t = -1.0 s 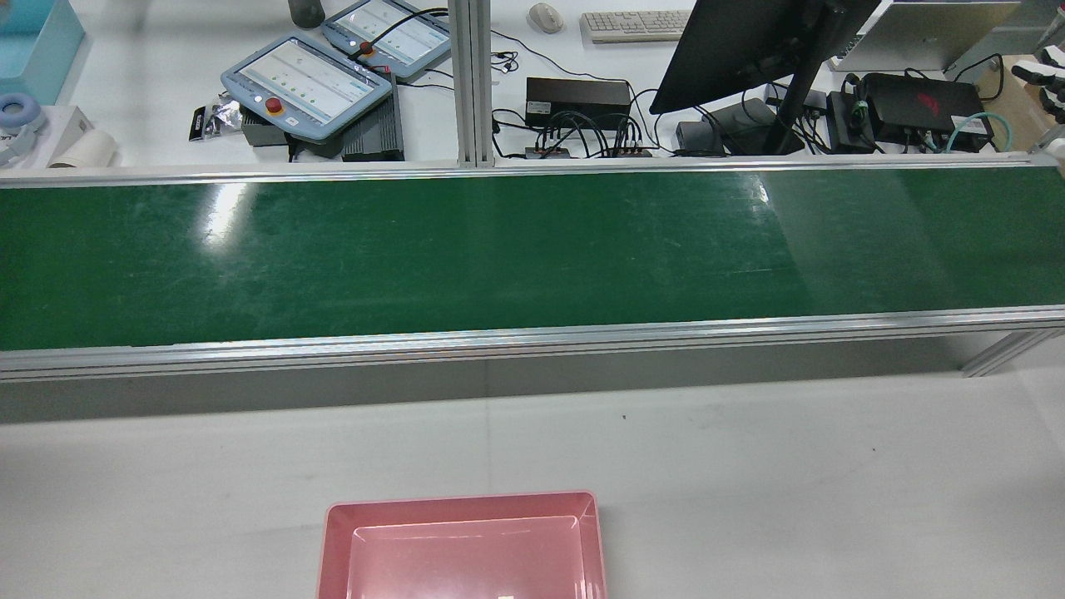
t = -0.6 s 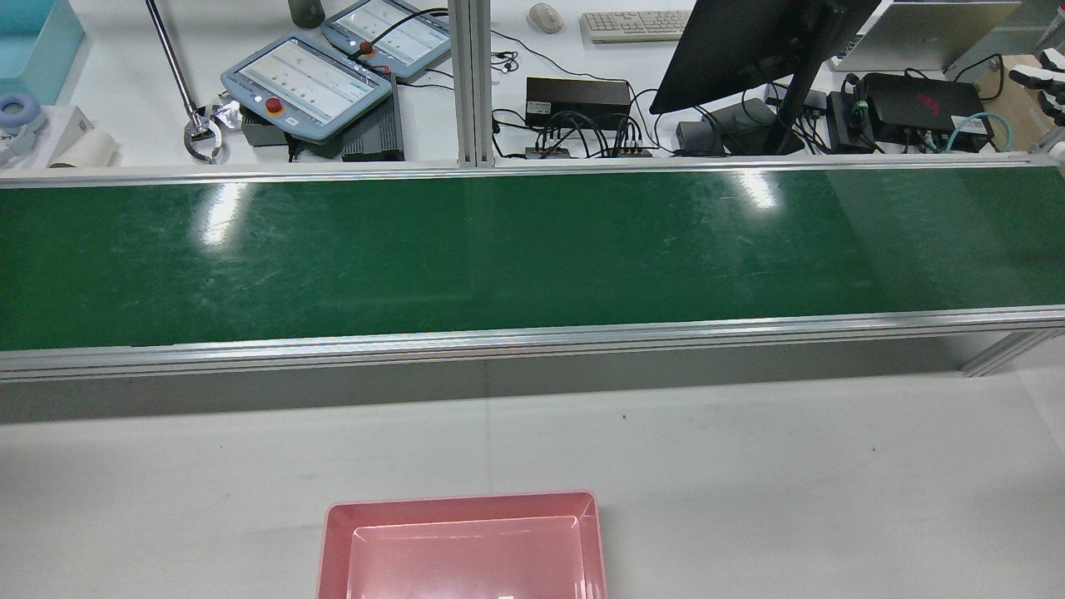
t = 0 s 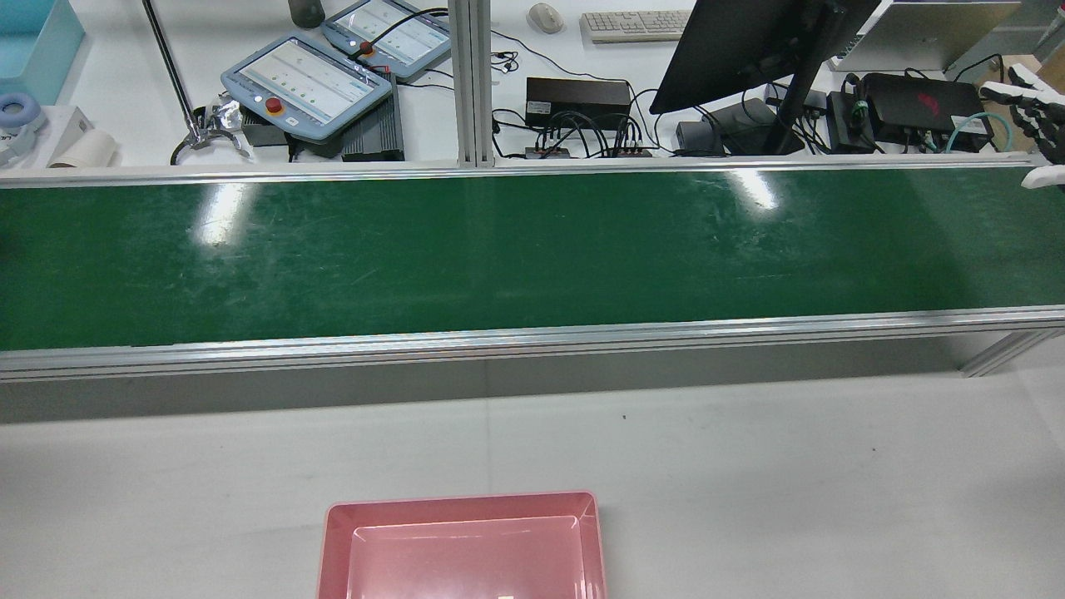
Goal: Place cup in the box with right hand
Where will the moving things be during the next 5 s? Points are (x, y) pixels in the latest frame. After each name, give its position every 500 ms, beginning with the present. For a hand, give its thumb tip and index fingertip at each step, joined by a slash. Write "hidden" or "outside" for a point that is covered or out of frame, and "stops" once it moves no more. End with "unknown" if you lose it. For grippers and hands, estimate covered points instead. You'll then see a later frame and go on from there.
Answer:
light blue plastic cup: hidden (35, 229) (131, 226) (230, 223) (326, 220) (421, 217) (515, 214) (605, 211) (692, 210) (776, 207) (858, 205)
right robot hand: (1023, 181)/(983, 86) (1000, 200)/(963, 110) (992, 205)/(956, 116) (980, 204)/(946, 123) (970, 199)/(941, 124) (966, 196)/(941, 120) (964, 195)/(940, 118) (966, 202)/(935, 125) (966, 215)/(926, 133) (951, 219)/(918, 142) (936, 226)/(908, 153)

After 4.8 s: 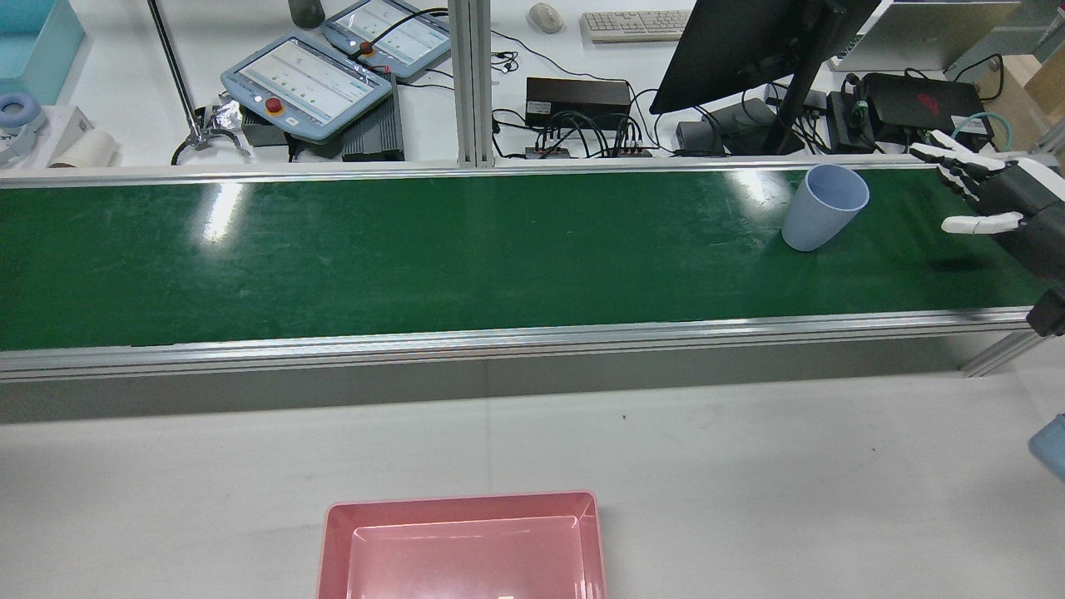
light blue plastic cup: (824, 206) (898, 204) (952, 198) (974, 169) (958, 152) (794, 304) (630, 456) (533, 568) (529, 597) (543, 597) (554, 597)
right robot hand: (943, 225)/(912, 146) (927, 227)/(904, 161) (921, 224)/(904, 170) (933, 201)/(921, 153) (912, 194)/(888, 135) (776, 354)/(713, 278) (639, 514)/(539, 421) (583, 597)/(441, 503) (652, 504)/(513, 424) (752, 335)/(657, 269) (829, 205)/(767, 150)

